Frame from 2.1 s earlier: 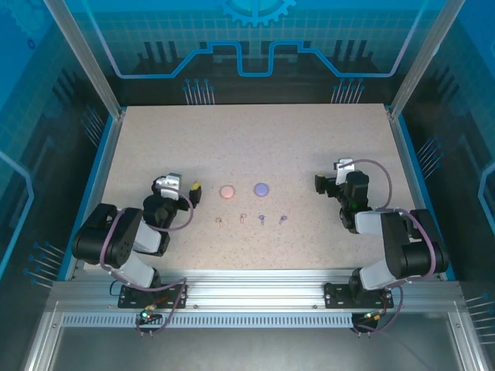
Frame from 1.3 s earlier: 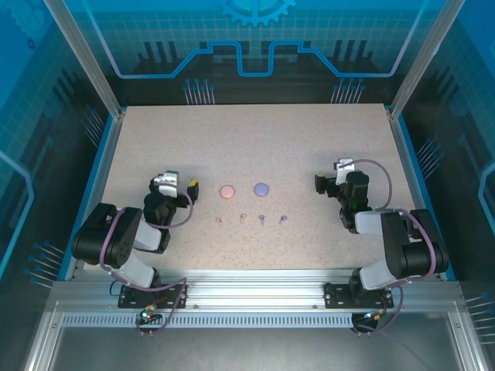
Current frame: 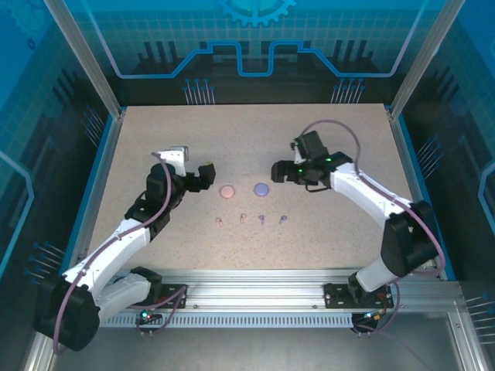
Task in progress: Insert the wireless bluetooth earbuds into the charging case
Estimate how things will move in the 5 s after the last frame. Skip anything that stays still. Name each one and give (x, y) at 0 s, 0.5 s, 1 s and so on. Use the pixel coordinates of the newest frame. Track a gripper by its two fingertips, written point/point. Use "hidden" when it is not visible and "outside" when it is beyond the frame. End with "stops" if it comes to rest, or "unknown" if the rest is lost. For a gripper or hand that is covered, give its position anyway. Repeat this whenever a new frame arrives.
purple charging case: (261, 189) (261, 189) (261, 189) (261, 189) (261, 189) (261, 189) (260, 185) (259, 177) (257, 163) (253, 163) (251, 162)
robot's left gripper: (183, 163)/(209, 164) (196, 174)/(220, 172) (189, 174)/(212, 167) (189, 169)/(211, 163) (191, 172)/(213, 164) (192, 171)/(214, 163) (196, 175)/(216, 168) (209, 176)/(225, 170) (230, 176)/(242, 173) (239, 171)/(249, 170) (244, 167)/(252, 166)
robot's right gripper: (276, 175)/(299, 177) (254, 186)/(277, 187) (254, 186)/(275, 188) (253, 189)/(272, 192) (254, 189)/(272, 192) (254, 188)/(270, 192) (255, 188)/(267, 191) (255, 171)/(266, 176) (253, 158)/(262, 165) (249, 157)/(258, 165) (247, 158)/(256, 166)

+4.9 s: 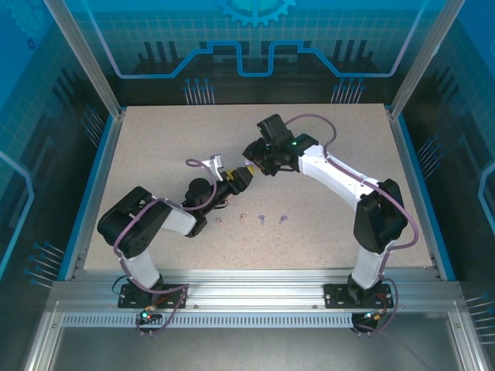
purple charging case: (251, 162) (251, 162) (250, 162) (250, 162) (251, 164) (259, 169) stops
robot's left gripper: (243, 169)/(252, 168) (246, 165)/(252, 164) (248, 163)/(253, 163) (250, 163)/(252, 162) (251, 165)/(253, 164) (259, 170)/(261, 170) (260, 177)/(261, 178) stops
robot's right gripper: (248, 157)/(256, 165) (246, 158)/(255, 166) (245, 158)/(254, 167) (245, 157)/(255, 167) (267, 139)/(282, 156) (288, 167)/(304, 179) (274, 165)/(287, 180) (270, 167)/(282, 180) (268, 179)/(281, 185) (266, 177)/(277, 182) (271, 174)/(282, 180)

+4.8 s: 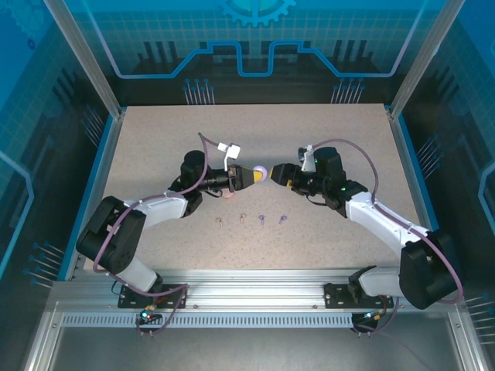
robot's right gripper: (270, 173)/(282, 179) (274, 168)/(286, 178) (254, 159)/(265, 174) (253, 159)/(260, 170) (249, 160)/(257, 171) (249, 160)/(256, 170) (250, 160)/(256, 170) (249, 160)/(256, 169) (248, 155)/(259, 172) (276, 149)/(292, 157) (261, 172)/(275, 169)

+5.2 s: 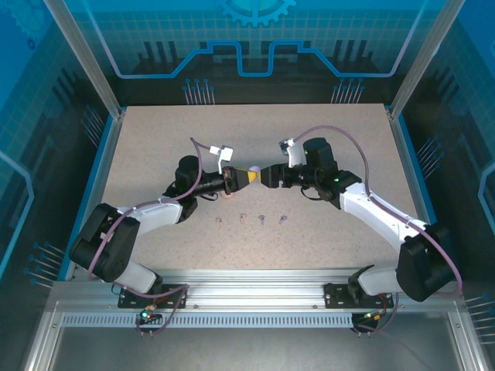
purple charging case: (254, 174) (255, 174) (255, 173) (255, 173) (256, 174) (256, 174) (255, 174) (259, 163) (263, 154) (259, 161) (255, 169)
robot's left gripper: (253, 173)/(255, 174) (252, 174)/(254, 174) (253, 173)/(254, 174) (253, 173)/(255, 174) (254, 174)/(256, 175) (254, 174)/(256, 175) (254, 174)/(255, 175) (246, 169)/(255, 175) (237, 153)/(249, 164) (242, 165)/(251, 174) (247, 170)/(253, 176)
robot's right gripper: (259, 174)/(272, 171) (261, 173)/(271, 172) (269, 178)/(278, 178) (267, 180)/(273, 178) (262, 179)/(268, 178) (261, 175)/(265, 174) (260, 175)/(260, 175) (261, 164)/(262, 164) (272, 152)/(273, 152) (267, 165)/(268, 165) (259, 167)/(260, 167)

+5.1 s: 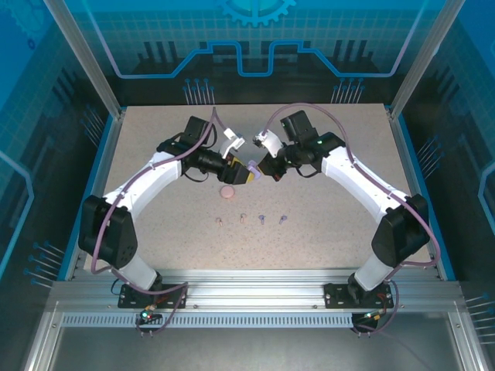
purple charging case: (254, 170) (254, 170) (254, 170) (249, 169) (231, 161) (220, 155) stops
robot's left gripper: (248, 172)/(253, 178) (252, 174)/(256, 178) (254, 175)/(255, 177) (252, 174)/(254, 176) (232, 165)/(235, 168) (221, 160)/(225, 163) (217, 157)/(221, 160) stops
robot's right gripper: (259, 167)/(259, 167) (259, 168)/(259, 167) (259, 168)/(259, 168) (264, 164)/(272, 157) (273, 184)/(285, 181) (263, 212)/(275, 210) (259, 216)/(268, 214) (259, 217)/(267, 216) stops

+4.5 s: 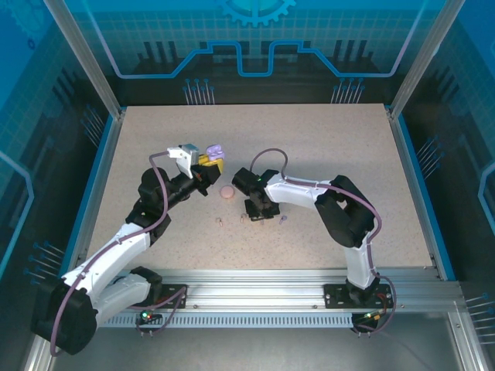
purple charging case: (216, 153) (219, 153) (222, 153) (230, 153) (241, 154) stops
purple earbud: (261, 220) hidden hidden hidden hidden hidden hidden hidden hidden (242, 155) (242, 155)
robot's left gripper: (217, 157)/(221, 160) (217, 158)/(221, 160) (220, 158)/(224, 160) (232, 157)/(235, 160) (243, 156)/(247, 160) stops
robot's right gripper: (259, 217)/(264, 216) (260, 217)/(263, 216) (261, 200)/(263, 200) (270, 151)/(273, 151) (260, 133)/(264, 132) (247, 140)/(250, 139) (244, 145)/(246, 144) (243, 145)/(246, 144) (238, 152)/(240, 151) (242, 149)/(244, 148) (246, 142)/(248, 141)

